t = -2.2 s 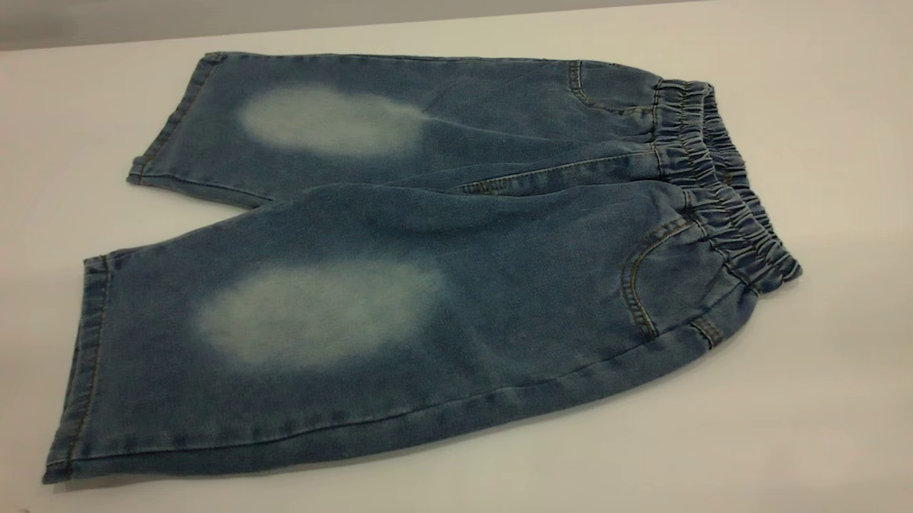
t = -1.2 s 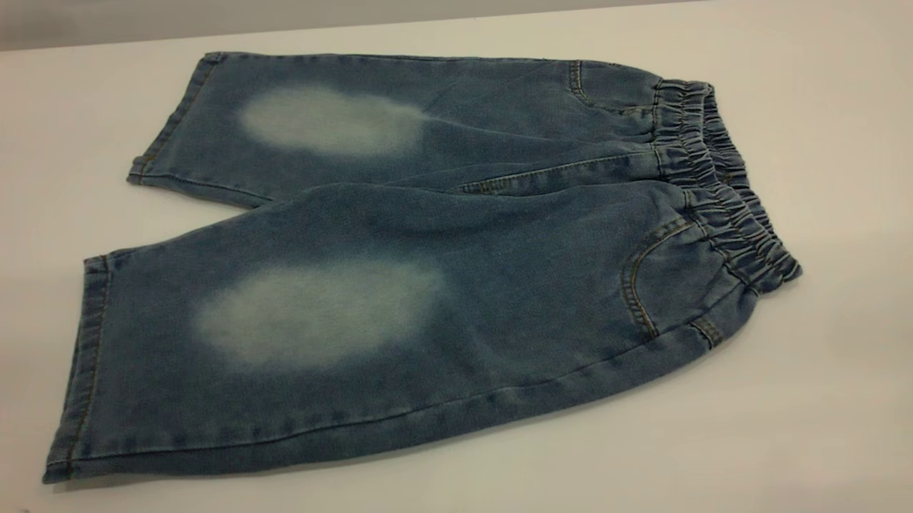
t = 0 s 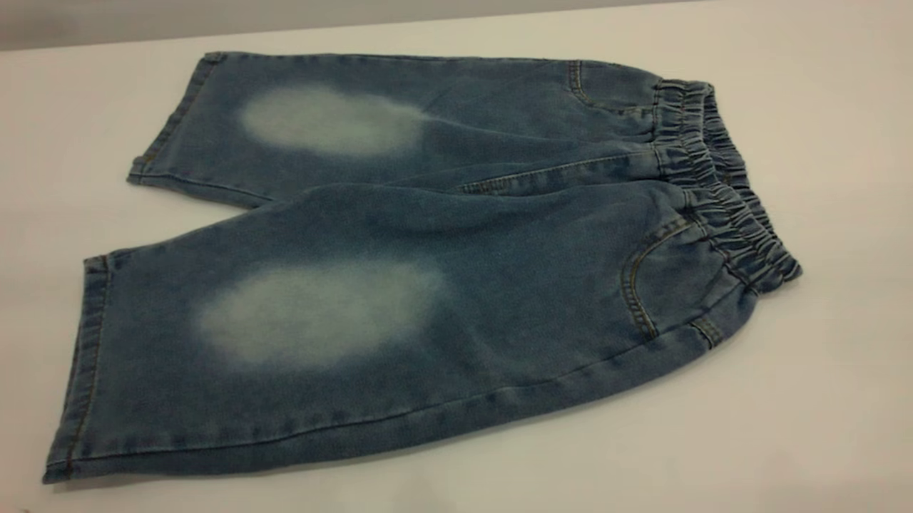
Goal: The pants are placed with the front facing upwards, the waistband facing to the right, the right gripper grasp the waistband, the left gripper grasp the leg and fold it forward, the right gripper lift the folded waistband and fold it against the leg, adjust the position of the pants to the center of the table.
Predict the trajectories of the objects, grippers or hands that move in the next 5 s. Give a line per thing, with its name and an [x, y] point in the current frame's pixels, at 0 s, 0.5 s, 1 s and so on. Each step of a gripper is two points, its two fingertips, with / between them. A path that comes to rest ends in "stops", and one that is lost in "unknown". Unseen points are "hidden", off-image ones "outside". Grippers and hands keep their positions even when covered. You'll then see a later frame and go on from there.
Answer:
right gripper: outside outside outside outside outside [826, 141]/[878, 202] [803, 200]/[852, 258] [788, 216]/[832, 271] [763, 228]/[799, 284] [754, 217]/[782, 278] [752, 207]/[777, 267]

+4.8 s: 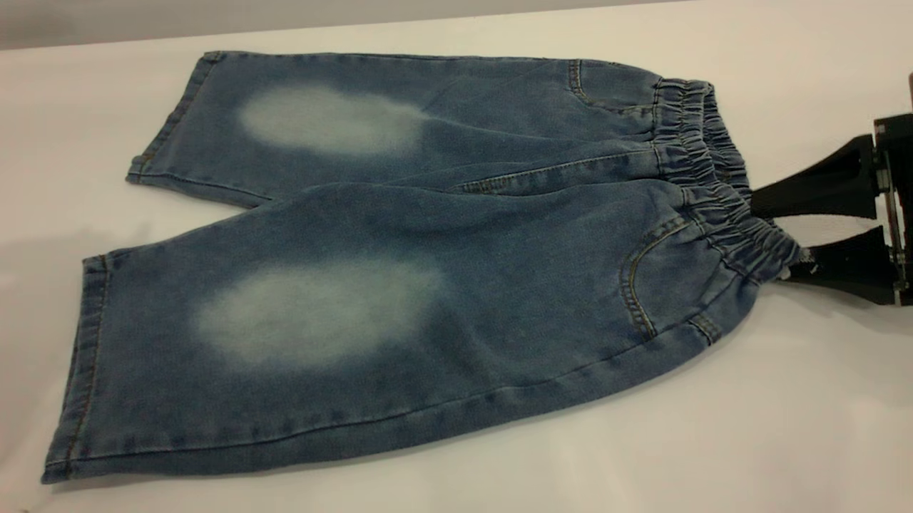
left gripper: outside outside outside outside outside [20, 346]/[0, 382] [23, 423]/[0, 449] [52, 438]/[24, 464] [77, 454]/[53, 481] [94, 462]/[69, 490] [90, 471]/[74, 487]
right gripper: [750, 204]/[779, 269] [755, 212]/[775, 262] [759, 231]/[772, 249] [759, 235]/[771, 249] stops

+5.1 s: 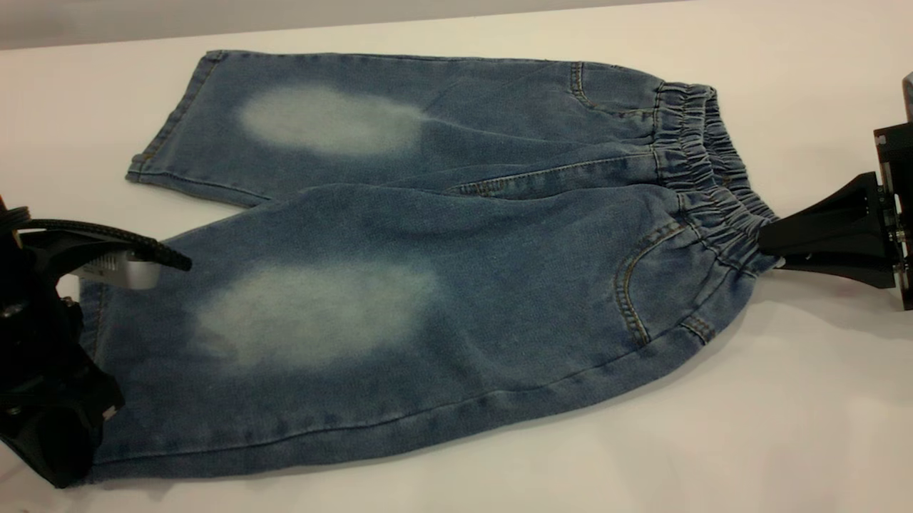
blue denim pants: [409, 256] [414, 247] [433, 219] [459, 170] [459, 137] [450, 108] [442, 80] stops
left gripper: [87, 473]/[74, 486] [93, 418]/[78, 429] [100, 287]/[86, 302] [130, 154]/[120, 171] outside outside outside outside outside outside outside
right gripper: [759, 241]/[770, 254] [759, 241]/[770, 254] [772, 190]/[782, 207] [793, 119]/[802, 136] [792, 74]/[800, 89] [785, 37]/[792, 48] [778, 0]/[785, 7] [764, 1]/[772, 10] [751, 3]/[760, 14] [738, 4]/[748, 17] [737, 0]/[766, 24]

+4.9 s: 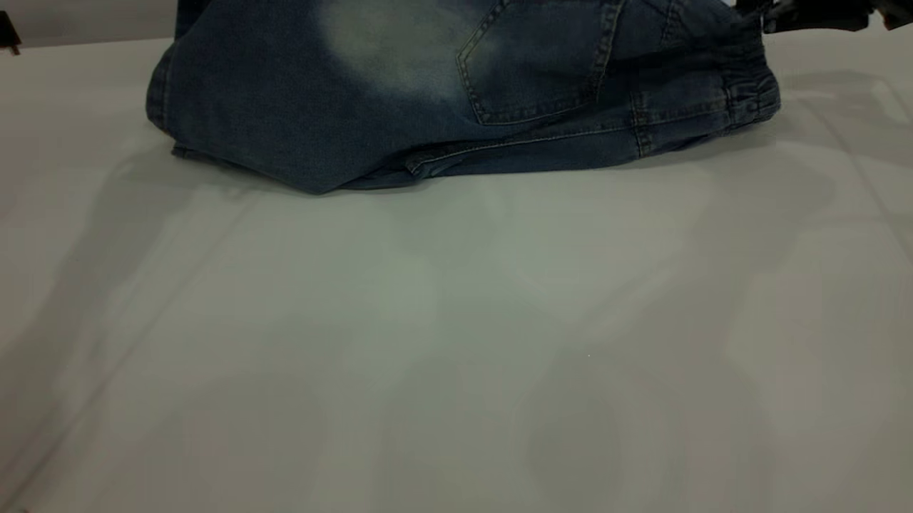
blue denim pants: [448, 84] [434, 94] [392, 95] [407, 105] [415, 111] [415, 111] [415, 111] [415, 111] [415, 111] [417, 110] [420, 104]
right gripper: [733, 0]/[762, 23] [755, 0]/[786, 31] [752, 0]/[783, 33] [768, 0]/[799, 28] [776, 2]/[804, 47] [761, 20]/[784, 95] [729, 61]/[750, 133] [692, 68]/[716, 140] [668, 76]/[692, 134] [672, 89]/[683, 106] [675, 53]/[685, 69]

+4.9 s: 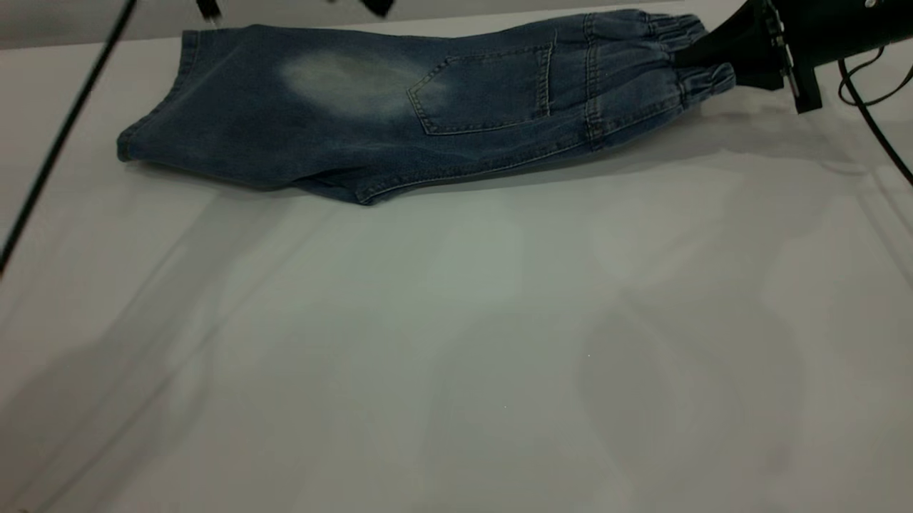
blue denim pants: [418, 105] [425, 100] [425, 100] [425, 100] [411, 93] [378, 100] stops
left gripper: [382, 16]/[332, 1] [441, 69]/[393, 51] [441, 99]/[396, 75] [438, 130]/[397, 106] [440, 132]/[399, 108] [437, 124]/[396, 99] [425, 86]/[381, 60] [381, 53]/[334, 27] outside outside outside
right gripper: [675, 58]/[685, 74] [676, 38]/[687, 55] [676, 36]/[688, 53] [676, 34]/[688, 51] [668, 0]/[679, 3] outside outside outside outside outside outside

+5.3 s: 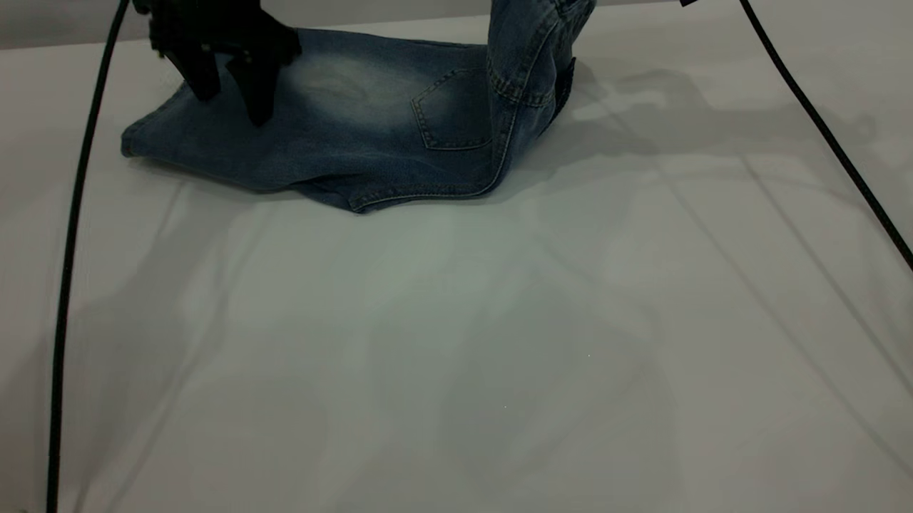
blue denim pants: [377, 103] [367, 100] [340, 96] [325, 94] [324, 95] [323, 95] [322, 96] [319, 100] [310, 104] [305, 106] [300, 108]
left gripper: [260, 124]/[205, 101] [275, 144]/[225, 123] [277, 145]/[227, 124] [263, 115]/[212, 97] [239, 65]/[188, 53] [216, 14]/[165, 9] outside outside outside outside outside

